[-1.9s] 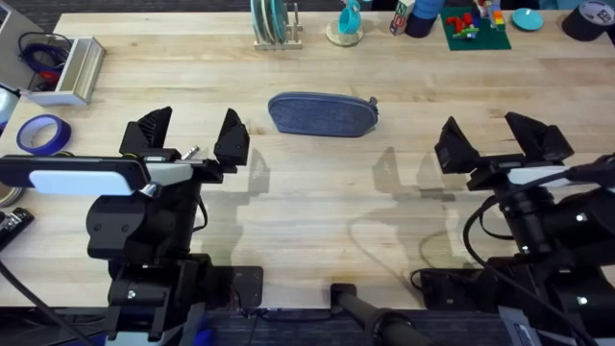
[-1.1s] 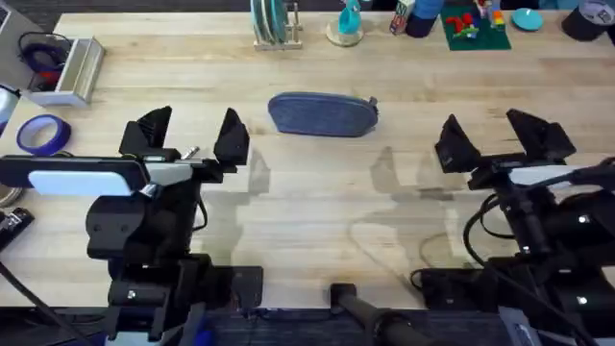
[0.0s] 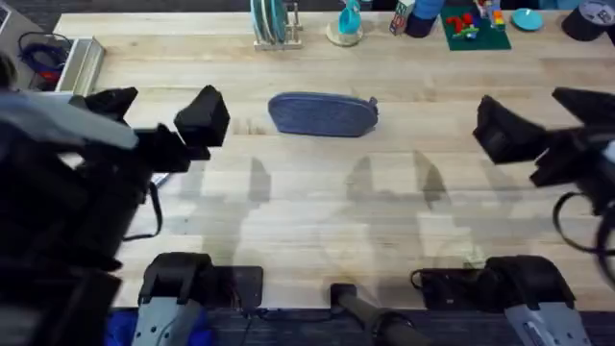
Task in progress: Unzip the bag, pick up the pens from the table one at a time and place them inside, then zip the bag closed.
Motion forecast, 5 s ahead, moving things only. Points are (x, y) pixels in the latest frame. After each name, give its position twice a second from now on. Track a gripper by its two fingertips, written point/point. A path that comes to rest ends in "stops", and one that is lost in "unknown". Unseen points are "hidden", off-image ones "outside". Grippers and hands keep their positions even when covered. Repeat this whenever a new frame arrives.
robot's left gripper: (135, 89)/(201, 86) (131, 73)/(199, 69) (156, 74)/(217, 70) (158, 67)/(218, 64) (152, 55)/(215, 60) (137, 55)/(202, 61) (159, 34)/(221, 53) (192, 32)/(228, 58) (227, 41)/(244, 71) (248, 55)/(260, 86) (268, 69)/(277, 99)
robot's right gripper: (491, 97)/(557, 91) (486, 77)/(548, 76) (473, 69)/(532, 71) stops

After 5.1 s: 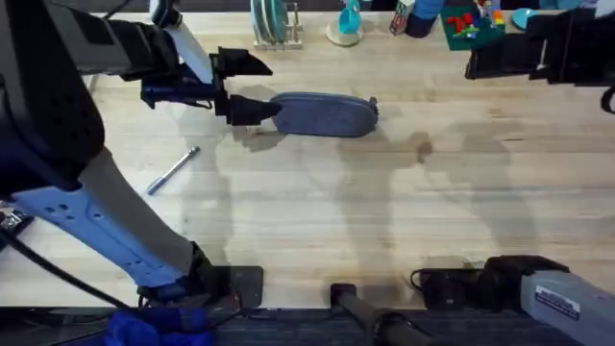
robot's left gripper: (272, 72)/(280, 101) (280, 83)/(287, 112) (281, 89)/(285, 108) (283, 98)/(283, 98) stops
robot's right gripper: (473, 71)/(532, 72) (473, 71)/(532, 72) (473, 71)/(532, 72) (473, 71)/(532, 72) (473, 70)/(532, 71) (474, 86)/(531, 54) (450, 97)/(483, 51) (432, 94)/(454, 48) (429, 77)/(450, 34) (412, 92)/(425, 56) (405, 92)/(414, 54)

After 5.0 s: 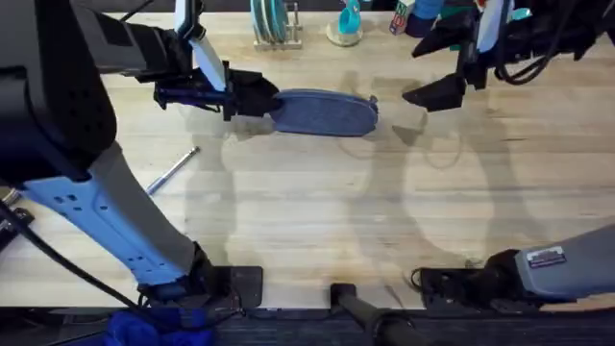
robot's right gripper: (405, 92)/(414, 54) (399, 93)/(404, 57) (393, 100)/(395, 62) (381, 115)/(379, 80) (377, 119)/(375, 84) (376, 123)/(374, 89) (373, 124)/(371, 89) (371, 122)/(369, 94) (370, 106)/(370, 103) (370, 104)/(370, 104) (379, 96)/(379, 96)

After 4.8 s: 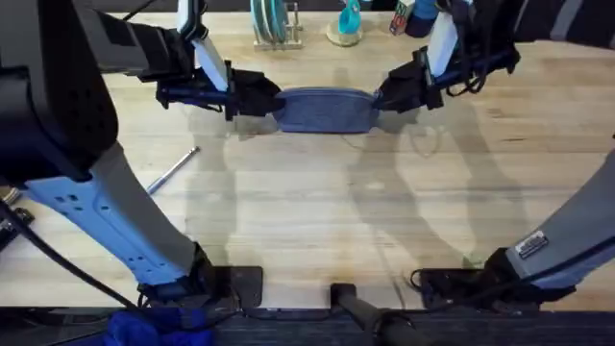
robot's right gripper: (374, 101)/(374, 101) (382, 89)/(382, 89) (390, 77)/(390, 77) (387, 90)/(384, 64) (387, 92)/(383, 60) (389, 70)/(390, 42) (392, 41)/(413, 34) (406, 28)/(444, 23) (414, 47)/(463, 47) (402, 38)/(450, 56) (390, 36)/(438, 59)

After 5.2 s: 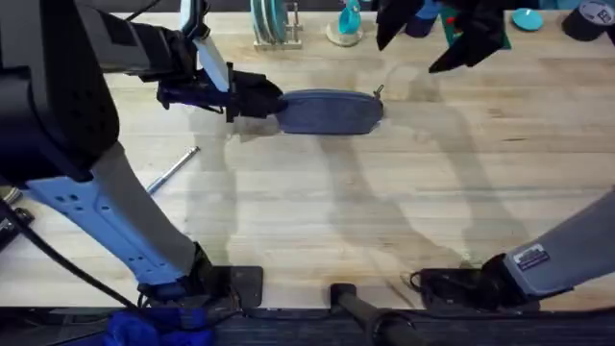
robot's right gripper: (385, 44)/(431, 66) (375, 56)/(419, 78) (366, 65)/(405, 85) (357, 80)/(394, 97) (358, 83)/(392, 99) (364, 93)/(384, 101) (376, 99)/(377, 100) (377, 101)/(378, 101) (382, 97)/(382, 97) (380, 87)/(380, 87) (379, 88)/(379, 88)

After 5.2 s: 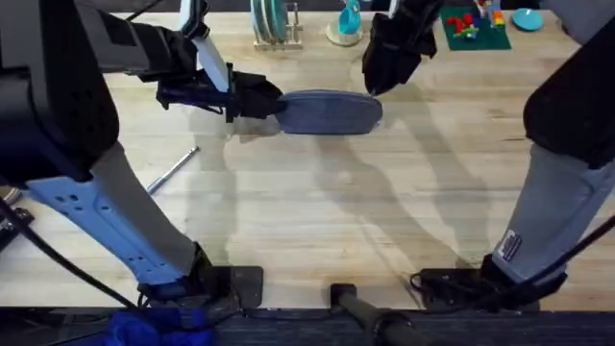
robot's right gripper: (373, 90)/(374, 90) (356, 86)/(356, 86) (338, 83)/(338, 83) (322, 82)/(322, 82) (308, 81)/(308, 81) (299, 80)/(299, 80) (290, 79)/(290, 79) (286, 80)/(286, 80) (282, 85)/(282, 85) (269, 85)/(288, 86) (252, 88)/(297, 90)

